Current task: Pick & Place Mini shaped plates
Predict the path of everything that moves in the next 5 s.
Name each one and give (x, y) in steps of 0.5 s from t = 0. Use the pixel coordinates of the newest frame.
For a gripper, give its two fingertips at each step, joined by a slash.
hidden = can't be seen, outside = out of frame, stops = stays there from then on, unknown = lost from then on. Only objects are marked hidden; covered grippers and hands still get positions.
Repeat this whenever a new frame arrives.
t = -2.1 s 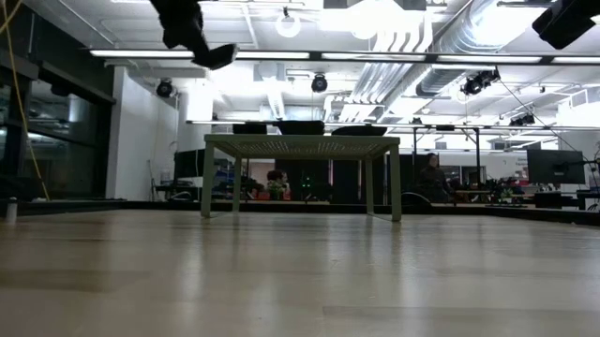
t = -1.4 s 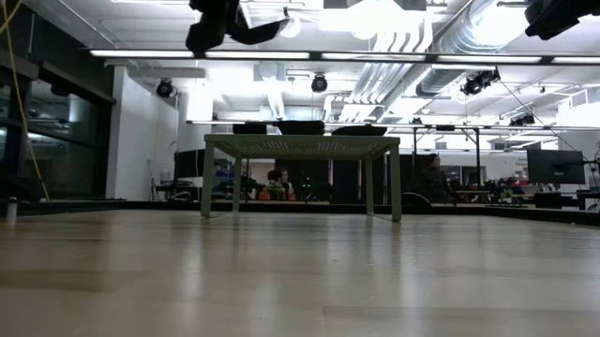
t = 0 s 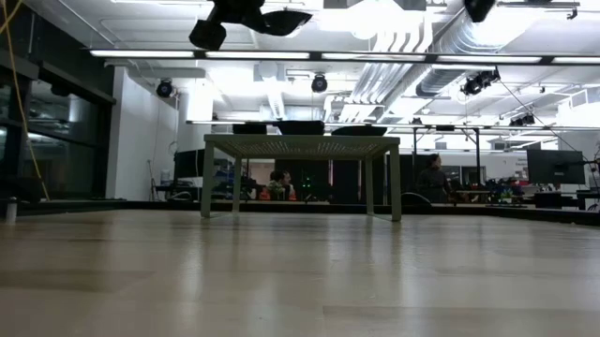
small dark leaf-shaped plate: (283, 22) (288, 33) (293, 44) (295, 51) (295, 51) (295, 51) (295, 51) (295, 50) (295, 47) (297, 49) (302, 55)
robot's left gripper: (262, 32)/(262, 32) (263, 35)/(263, 35) (272, 56)/(272, 56) (271, 56)/(271, 56) (272, 57)/(272, 57) (273, 57)/(273, 57) (273, 57)/(273, 57) (273, 57)/(273, 57) (281, 57)/(277, 62) (284, 52)/(274, 67) (287, 51)/(275, 69)
robot's right gripper: outside (373, 3)/(373, 9) (331, 15)/(335, 17) (320, 45)/(325, 49) (321, 47)/(325, 52) (319, 47)/(324, 53) (319, 49)/(322, 52) (320, 51)/(320, 51) (320, 50)/(320, 50) (322, 54)/(322, 54) (327, 60)/(327, 60)

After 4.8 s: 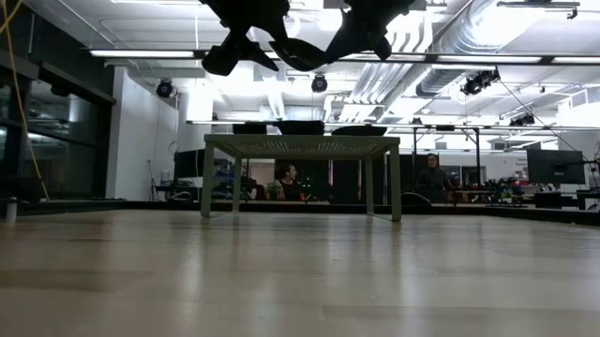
small dark leaf-shaped plate: (299, 54) (306, 56) (333, 53) (365, 45) (375, 48) (386, 51) (380, 69) (367, 97) (359, 115) (358, 124) (359, 125)
robot's left gripper: (287, 52)/(276, 69) (279, 52)/(267, 70) (256, 58)/(247, 74) (229, 39)/(228, 53) (177, 40)/(181, 37) (159, 49)/(160, 32) (162, 73)/(159, 53) (164, 85)/(160, 65) (163, 90)/(159, 71) (162, 100)/(159, 81) (162, 101)/(159, 81)
robot's right gripper: (325, 58)/(325, 58) (331, 59)/(331, 59) (356, 56)/(356, 56) (385, 45)/(385, 45) (407, 47)/(407, 47) (408, 46)/(408, 46) (408, 63)/(408, 63) (390, 94)/(390, 94) (383, 109)/(383, 109) (381, 118)/(381, 118) (384, 120)/(384, 120)

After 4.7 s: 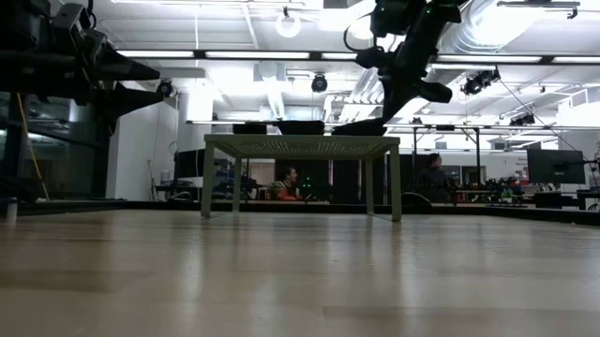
robot's right gripper: (384, 120)/(384, 120) (384, 119)/(384, 119) (383, 119)/(383, 119) (382, 119)/(382, 119) (381, 118)/(384, 119) (378, 116)/(387, 120) (375, 101)/(385, 108) (412, 52)/(419, 59) (428, 76)/(432, 89) (433, 72)/(430, 89) (452, 67)/(446, 84)

